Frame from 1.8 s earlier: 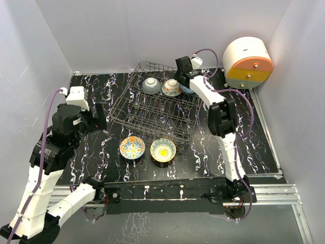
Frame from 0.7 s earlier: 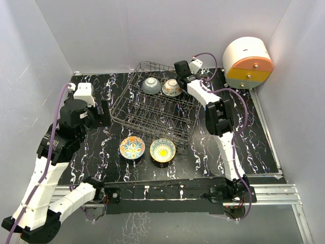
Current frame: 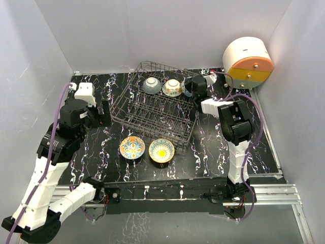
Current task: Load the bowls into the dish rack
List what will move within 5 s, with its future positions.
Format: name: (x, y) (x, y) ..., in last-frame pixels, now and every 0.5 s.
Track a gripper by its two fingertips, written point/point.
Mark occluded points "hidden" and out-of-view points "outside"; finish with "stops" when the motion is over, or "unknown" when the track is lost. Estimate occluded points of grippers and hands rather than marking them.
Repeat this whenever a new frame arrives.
grey bowl: (152, 86) (151, 86) (154, 85) (155, 85) (155, 85) (154, 85) (156, 85) (159, 84) (160, 84) (153, 85) (148, 85)
white bowl with orange flowers: (172, 88) (171, 88) (174, 89) (175, 89) (175, 89) (174, 89) (175, 89) (178, 91) (179, 92) (174, 89) (169, 88)
white bowl with blue dots: (188, 87) (186, 84) (187, 89) (187, 93) (188, 91) (190, 90) (193, 93) (198, 99) (198, 99) (191, 91) (184, 87)
yellow bowl with teal pattern: (161, 150) (161, 150) (158, 153) (156, 155) (156, 155) (156, 155) (156, 156) (155, 159) (153, 161) stops
robot's right gripper: (187, 79)/(187, 79) (189, 79)/(189, 79) (191, 84)/(191, 84) (194, 86)/(194, 87) (194, 85)/(194, 85) (195, 82)/(195, 83) (199, 88)/(199, 88) (206, 95)/(206, 96) (203, 92)/(203, 92) (197, 85)/(197, 85) (185, 81)/(185, 82)

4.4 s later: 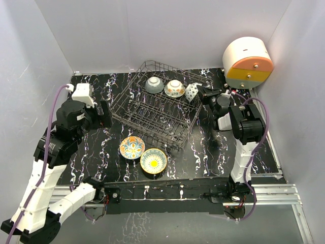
wire dish rack: (159, 104) (156, 104) (153, 103) (151, 103) stops
grey bowl: (154, 85) (149, 85) (144, 84) (141, 84) (141, 84) (142, 84) stops
white bowl with orange flowers: (175, 89) (169, 88) (164, 87) (161, 86) (161, 86) (162, 86) (165, 87) stops
white bowl with blue dots: (192, 92) (185, 87) (178, 83) (172, 81) (172, 88) (172, 90) (176, 93) (180, 93) (183, 94) stops
robot's left gripper: (90, 113)/(111, 113) (91, 111)/(112, 111) (91, 112)/(112, 112) (91, 112)/(112, 112) (91, 112)/(112, 113) (91, 112)/(112, 113) (91, 112)/(112, 113) (91, 113)/(112, 114) (91, 114)/(112, 114) (90, 111)/(111, 111) (67, 111)/(90, 106)
robot's right gripper: (197, 86)/(197, 86) (186, 82)/(186, 82) (183, 75)/(183, 75) (177, 72)/(177, 73) (176, 81)/(176, 81) (177, 83)/(177, 83) (184, 86)/(184, 88) (192, 86)/(192, 89) (192, 84)/(194, 90) (170, 75)/(177, 80) (135, 138)/(143, 135)

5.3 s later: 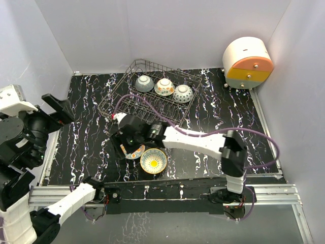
grey bowl: (144, 83) (144, 83) (144, 83) (144, 83) (144, 83) hidden hidden (144, 83) (143, 84) (139, 85) (133, 90)
white bowl with orange flowers: (165, 87) (165, 87) (165, 87) (165, 87) (165, 87) (165, 87) (165, 87) (165, 87) (164, 86) (160, 85) (153, 84)
white bowl with blue dots: (183, 94) (183, 94) (183, 94) (183, 94) (183, 94) (183, 94) (183, 94) (183, 94) (182, 92) (180, 88) (173, 81)
orange and blue patterned bowl: (132, 147) (132, 147) (131, 148) (127, 149) (119, 151) (118, 116) (120, 98) (119, 101) (120, 103) (123, 106) (127, 113)
robot's left gripper: (43, 109)/(68, 100) (31, 124)/(55, 113) (36, 124)/(61, 114) (36, 126)/(61, 116) (37, 126)/(61, 116) (35, 124)/(60, 114) (38, 122)/(63, 114) (38, 122)/(64, 115) (40, 121)/(67, 114) (41, 119)/(68, 114) (44, 119)/(70, 114)
robot's right gripper: (116, 156)/(126, 149) (117, 161)/(127, 153) (121, 159)/(129, 152) (125, 158)/(130, 154) (115, 157)/(116, 156) (108, 108)/(108, 108) (111, 97)/(112, 97) (114, 95)/(114, 95) (117, 98)/(118, 98) (122, 100)/(123, 101) (127, 106)/(129, 107)

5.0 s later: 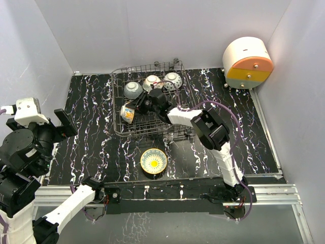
orange and blue patterned bowl: (127, 113) (132, 118) (133, 120) stops
yellow bowl with teal pattern: (153, 161) (153, 161) (153, 161) (153, 161) (153, 161) (153, 161) (154, 161) (150, 160) (144, 144) (148, 109) (146, 111)
robot's left gripper: (43, 119)/(70, 114) (47, 120)/(73, 115) (48, 120)/(74, 115) (49, 120)/(75, 116) (50, 117)/(76, 113) (53, 117)/(78, 112) (52, 119)/(77, 114) (52, 119)/(77, 115) (50, 118)/(76, 115) stops
robot's right gripper: (127, 106)/(129, 107) (134, 111)/(137, 114) (138, 115)/(149, 122) (139, 105)/(153, 110) (125, 137)/(144, 131) (137, 167)/(152, 159) (141, 169)/(148, 164) (146, 167)/(147, 166) (130, 133)/(130, 133) (144, 104)/(145, 104) (144, 106)/(145, 107)

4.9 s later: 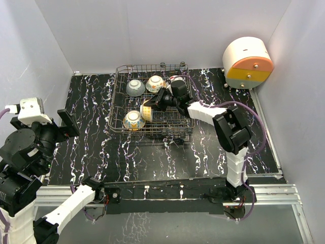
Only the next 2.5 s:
yellow bowl with teal pattern: (146, 111) (147, 115) (153, 117) (160, 119) (166, 120) (170, 121)
robot's left gripper: (48, 118)/(74, 114) (47, 117)/(74, 114) (47, 117)/(74, 114) (49, 117)/(76, 113) (52, 116)/(78, 113) (58, 115)/(83, 112)
robot's right gripper: (144, 105)/(145, 105) (145, 108)/(145, 108) (152, 110)/(154, 112) (161, 108)/(165, 111) (168, 108)/(174, 112) (168, 101)/(183, 105)

